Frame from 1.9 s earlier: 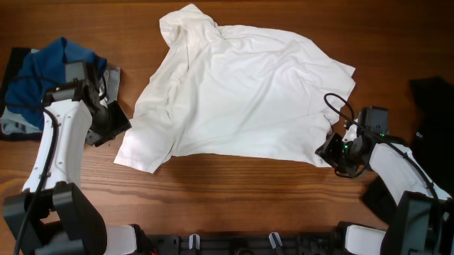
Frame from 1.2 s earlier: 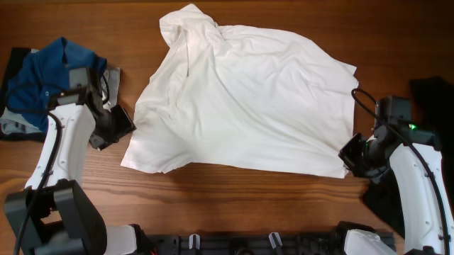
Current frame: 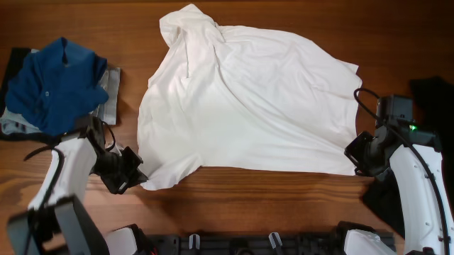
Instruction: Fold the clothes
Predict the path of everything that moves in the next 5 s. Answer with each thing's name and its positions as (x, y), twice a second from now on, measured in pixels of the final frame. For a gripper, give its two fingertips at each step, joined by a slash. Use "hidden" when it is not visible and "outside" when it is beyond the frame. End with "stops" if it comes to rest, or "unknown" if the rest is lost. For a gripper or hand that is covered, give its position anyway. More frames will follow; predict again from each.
white t-shirt: (240, 104) (242, 108) (242, 108) (242, 108) (238, 107) (231, 113) (225, 118) (221, 122) stops
robot's left gripper: (145, 178)/(145, 178) (143, 182)/(148, 176) (113, 106)/(132, 97) (134, 109)/(147, 103) (125, 136)/(125, 136) (96, 160)/(103, 150) (85, 140)/(97, 126) (93, 125)/(111, 113) (94, 125)/(112, 113) (94, 125)/(112, 113) (106, 124)/(124, 113)
robot's right gripper: (358, 163)/(358, 163) (353, 156)/(368, 171) (337, 118)/(354, 132) (328, 107)/(345, 120) (340, 89)/(358, 101) (338, 72)/(355, 84) (340, 52)/(355, 64) (334, 57)/(341, 63) (339, 32)/(340, 32) (360, 20)/(363, 29) (324, 45)/(339, 55)

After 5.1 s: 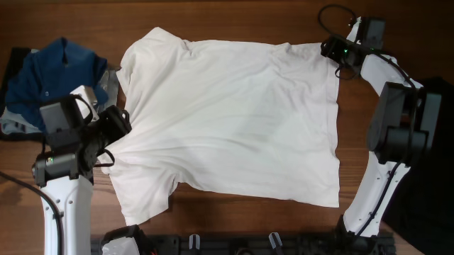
white t-shirt: (222, 120) (222, 120) (228, 118) (246, 113) (246, 113) (246, 113) (246, 113) (247, 112) stops
robot's left gripper: (108, 124)/(127, 113) (110, 121)/(128, 112) (110, 121)/(128, 111) (109, 121)/(129, 111) (111, 131)/(131, 121) (124, 168)/(143, 155) (136, 178)/(144, 173) (148, 169)/(148, 169) (143, 147)/(143, 147) stops
robot's right gripper: (325, 45)/(341, 55) (330, 52)/(341, 57) (341, 49)/(342, 49) (366, 36)/(376, 46) (362, 20)/(379, 34) (353, 35)/(374, 52) (343, 63)/(364, 81) (335, 98)/(356, 118) (350, 133)/(365, 155) (347, 158)/(362, 178) (345, 173)/(359, 193)

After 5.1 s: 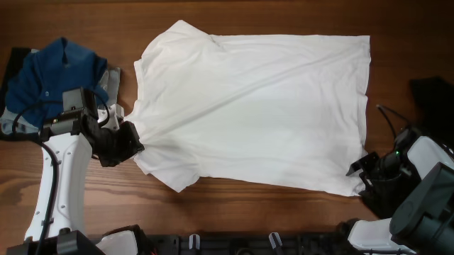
robot's left gripper: (142, 147)/(142, 147) (141, 145)/(141, 145) (135, 143)/(136, 143) (135, 143)/(136, 143) (135, 144)/(137, 142) (141, 153)/(152, 146) (156, 188)/(168, 176) (161, 176)/(168, 167) (164, 175)/(164, 175) (154, 159)/(154, 159) (162, 151)/(168, 147)
robot's right gripper: (348, 177)/(358, 193) (345, 171)/(359, 193) (351, 173)/(360, 189) (343, 183)/(351, 199) (343, 192)/(343, 192) (349, 174)/(350, 174) (350, 171)/(350, 171) (350, 171)/(350, 171) (350, 171)/(350, 171) (355, 165)/(355, 165) (355, 163)/(355, 163)

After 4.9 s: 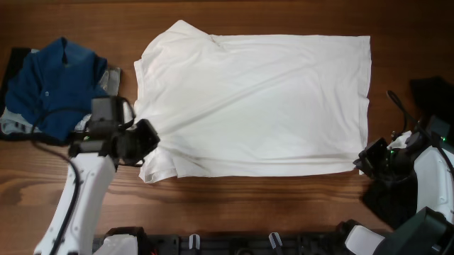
robot's left gripper: (157, 139)/(157, 139) (157, 165)/(173, 157) (172, 171)/(184, 166) (179, 170)/(182, 169) (184, 162)/(184, 162) (185, 146)/(188, 146) (138, 172)/(151, 165) (142, 177)/(148, 173) (147, 179)/(147, 179) (134, 150)/(134, 150) (130, 161)/(145, 150)
robot's right gripper: (355, 164)/(355, 164) (356, 162)/(356, 162) (356, 162)/(356, 163) (356, 162)/(356, 163) (356, 162)/(356, 162) (356, 162)/(356, 162) (356, 162)/(356, 162) (357, 160)/(357, 161) (357, 160)/(357, 160) (361, 156)/(361, 156) (361, 157)/(361, 157)

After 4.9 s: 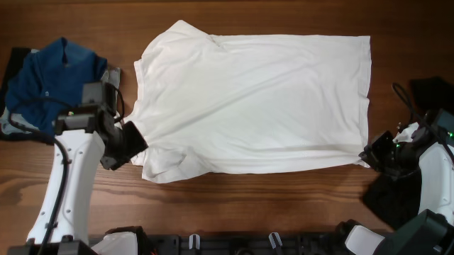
robot's left gripper: (127, 158)/(143, 148) (149, 175)/(150, 174) (137, 157)/(137, 157) (131, 129)/(131, 129) (137, 151)/(146, 146) (146, 152)/(152, 149) (143, 155)/(153, 150) (145, 151)/(152, 148) (150, 147)/(157, 144) (149, 151)/(158, 146) (151, 150)/(155, 148)

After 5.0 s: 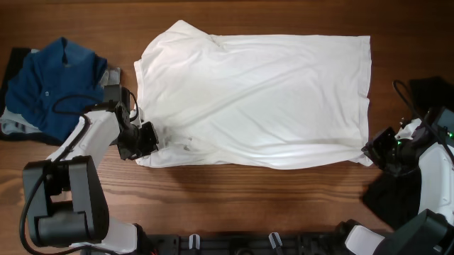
white t-shirt: (248, 100) (248, 100) (248, 100) (248, 100) (248, 100) (248, 100) (248, 100) (249, 97) (250, 92) (250, 86) (250, 87)
robot's left gripper: (151, 150)/(155, 148) (151, 145)/(155, 142) (149, 147)/(158, 143) (151, 149)/(157, 146) (150, 144)/(156, 141) (153, 143)/(155, 142) (152, 147)/(152, 147) (135, 104)/(135, 104) (132, 95)/(133, 95) (127, 80)/(127, 80) (137, 74)/(137, 74)
robot's right gripper: (363, 151)/(363, 151) (363, 151)/(363, 151) (363, 151)/(363, 151) (363, 151)/(363, 151) (363, 151)/(363, 151) (363, 151)/(363, 151) (363, 151)/(363, 151) (363, 151)/(363, 151) (363, 138)/(363, 138) (369, 119)/(369, 119) (361, 111)/(361, 112)

